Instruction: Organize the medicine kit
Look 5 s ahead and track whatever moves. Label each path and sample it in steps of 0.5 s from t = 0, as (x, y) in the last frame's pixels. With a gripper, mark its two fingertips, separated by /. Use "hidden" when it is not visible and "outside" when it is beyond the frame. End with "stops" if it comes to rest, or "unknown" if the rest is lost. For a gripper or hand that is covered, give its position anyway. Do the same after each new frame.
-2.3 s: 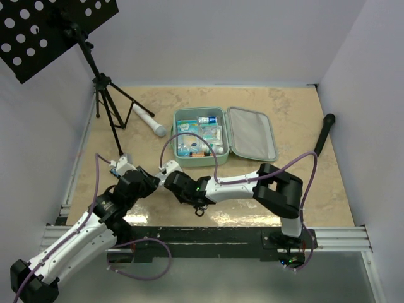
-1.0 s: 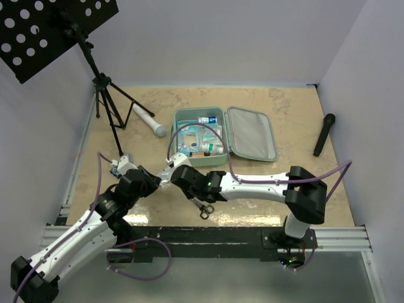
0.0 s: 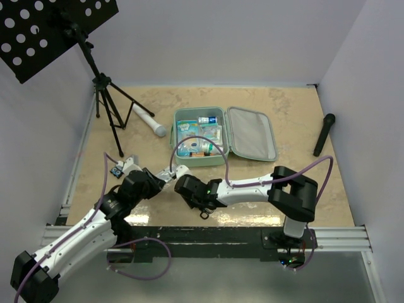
black-handled scissors: (202, 208) (204, 206) (205, 200) (208, 154) (207, 131) (196, 134) stops
robot's left gripper: (161, 184)/(164, 182) (161, 184)/(164, 182) (161, 185)/(164, 183) (161, 184)/(164, 182) (160, 182)/(164, 180) (161, 176)/(164, 174) (158, 172)/(162, 170) (161, 172)/(165, 170) (162, 172)/(166, 170) (162, 171)/(165, 169) (158, 158)/(173, 152)
robot's right gripper: (189, 199)/(192, 195) (191, 197)/(191, 197) (191, 188)/(191, 188) (199, 135)/(199, 135) (199, 114)/(200, 114) (189, 119)/(189, 119) (191, 118)/(191, 118) (192, 120)/(192, 120) (190, 122)/(194, 122) (191, 110)/(198, 110) (225, 123)/(235, 124)

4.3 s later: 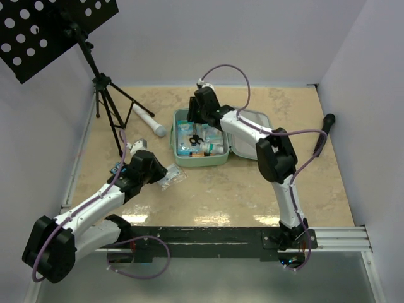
clear plastic packet: (170, 176) (170, 176) (169, 176) (169, 176) (170, 176) (170, 175) (167, 175) (175, 167) (185, 161) (193, 157) (195, 156)
robot's left gripper: (162, 172)/(166, 170) (161, 163)/(167, 160) (161, 151)/(176, 146) (155, 164)/(169, 158) (149, 178)/(166, 171) (157, 175)/(161, 173) (157, 174)/(157, 174) (163, 161)/(163, 161) (178, 151)/(178, 151) (182, 150)/(182, 150) (184, 149)/(184, 149)
robot's right gripper: (188, 117)/(195, 117) (211, 113)/(220, 113) (242, 125)/(251, 128) (227, 148)/(235, 149) (227, 150)/(235, 150) (227, 152)/(235, 152) (223, 154)/(231, 153) (210, 156)/(216, 153) (207, 159)/(213, 153) (204, 157)/(211, 152) (204, 154)/(204, 154)

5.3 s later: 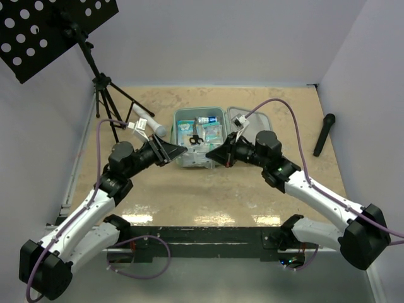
clear plastic packet: (197, 156) (238, 126) (267, 118) (285, 124) (279, 130) (274, 131) (267, 131) (264, 132) (262, 134) (266, 134) (268, 133)
robot's left gripper: (183, 150)/(186, 148) (178, 146)/(185, 142) (180, 148)/(188, 144) (202, 151)/(215, 151) (199, 152)/(212, 152) (199, 155)/(211, 155) (200, 156)/(212, 157) (201, 159)/(212, 159) stops
robot's right gripper: (207, 154)/(207, 154) (242, 124)/(242, 124) (284, 110)/(284, 110) (288, 127)/(288, 127) (279, 130)/(279, 130) (278, 133)/(278, 133) (271, 136)/(271, 136) (268, 141)/(268, 141) (266, 141)/(270, 144) (271, 138)/(276, 141) (270, 138)/(275, 142)

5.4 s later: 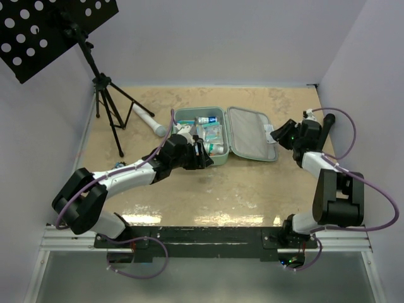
mint green medicine case: (225, 136) (225, 136) (225, 136) (223, 131) (222, 126) (218, 125) (213, 125) (210, 124) stops
robot's left gripper: (201, 162)/(212, 162) (201, 162)/(212, 162) (201, 162)/(212, 162) (201, 162)/(212, 162) (198, 157)/(210, 156) (190, 141)/(206, 137) (202, 119)/(218, 115) (212, 110)/(227, 106) (217, 107)/(229, 105) (224, 106)/(225, 106) (224, 105)/(224, 105)
robot's right gripper: (271, 133)/(276, 137) (264, 134)/(270, 138) (259, 138)/(263, 141) (258, 129)/(259, 129) (252, 113)/(252, 114) (239, 111)/(240, 111) (233, 112)/(233, 112) (229, 111)/(230, 111) (227, 112)/(228, 112) (225, 112)/(227, 112) (222, 108)/(231, 108)

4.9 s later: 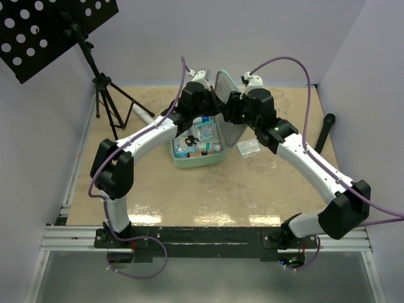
robot's left gripper: (224, 105)/(224, 105) (221, 106)/(221, 106) (221, 106)/(221, 106) (205, 105)/(217, 104) (197, 135)/(210, 135) (214, 162)/(225, 166) (200, 153)/(213, 154) (165, 130)/(183, 125) (156, 134)/(174, 128) (163, 132)/(172, 130) (185, 137)/(199, 137)
robot's right gripper: (222, 110)/(230, 109) (231, 87)/(242, 87) (224, 96)/(236, 97) (228, 100)/(230, 100) (227, 101)/(229, 101) (226, 102)/(228, 102) (221, 103)/(223, 103) (219, 105)/(221, 104) stops

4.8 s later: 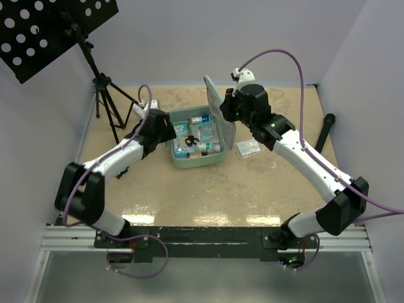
robot's left gripper: (159, 135)/(173, 132) (217, 166)/(230, 172) (182, 125)/(201, 125) (191, 93)/(211, 87) (204, 94)/(219, 91) (214, 92)/(214, 92) (202, 95)/(202, 95) (194, 102)/(194, 102) stops
robot's right gripper: (221, 107)/(224, 106) (221, 107)/(223, 106) (221, 108)/(223, 107) (221, 108)/(223, 108) (221, 108)/(223, 108) (216, 112)/(224, 111) (247, 104)/(256, 106) (269, 128)/(282, 136) (278, 133)/(290, 141) (284, 135)/(285, 135) (267, 124)/(267, 124)

